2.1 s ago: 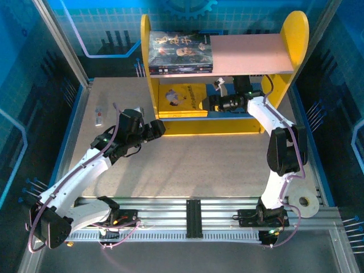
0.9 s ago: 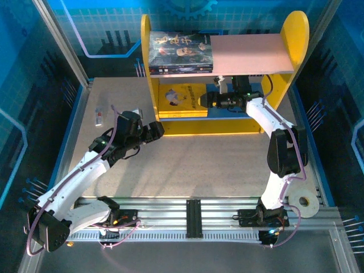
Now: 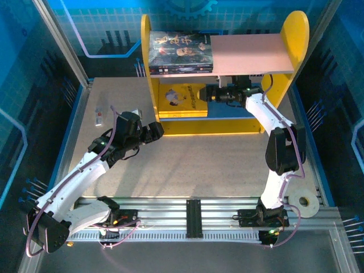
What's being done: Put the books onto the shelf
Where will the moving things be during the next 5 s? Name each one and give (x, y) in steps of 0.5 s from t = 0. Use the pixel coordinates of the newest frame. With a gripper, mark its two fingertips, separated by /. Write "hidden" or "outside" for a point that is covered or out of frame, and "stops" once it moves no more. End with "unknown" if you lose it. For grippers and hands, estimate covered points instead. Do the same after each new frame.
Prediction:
robot's right gripper: (198, 96)/(206, 96) (197, 96)/(206, 97) (197, 96)/(206, 96) (197, 97)/(206, 97) (197, 99)/(206, 98) (197, 99)/(206, 98) (196, 99)/(206, 99) (196, 107)/(209, 104) (192, 114)/(207, 107) stops

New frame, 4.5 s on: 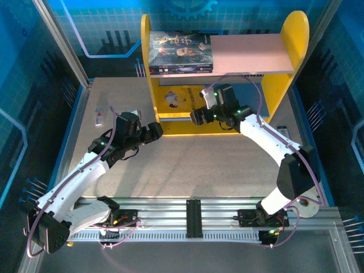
robot's left gripper: (144, 135)/(159, 129) (144, 135)/(159, 129) (144, 135)/(159, 129) (143, 135)/(159, 129) (143, 135)/(159, 129) (143, 135)/(158, 129) (136, 127)/(155, 121) (128, 118)/(148, 113) (121, 134)/(141, 130) (107, 135)/(127, 131) (114, 132)/(133, 129)
robot's right gripper: (193, 115)/(208, 107) (194, 116)/(209, 108) (194, 117)/(209, 109) (193, 118)/(208, 110) (192, 116)/(207, 108) (192, 115)/(207, 108) (200, 112)/(218, 104) (224, 123)/(245, 117) (245, 131)/(269, 129) (245, 135)/(266, 134) (238, 131)/(257, 129)

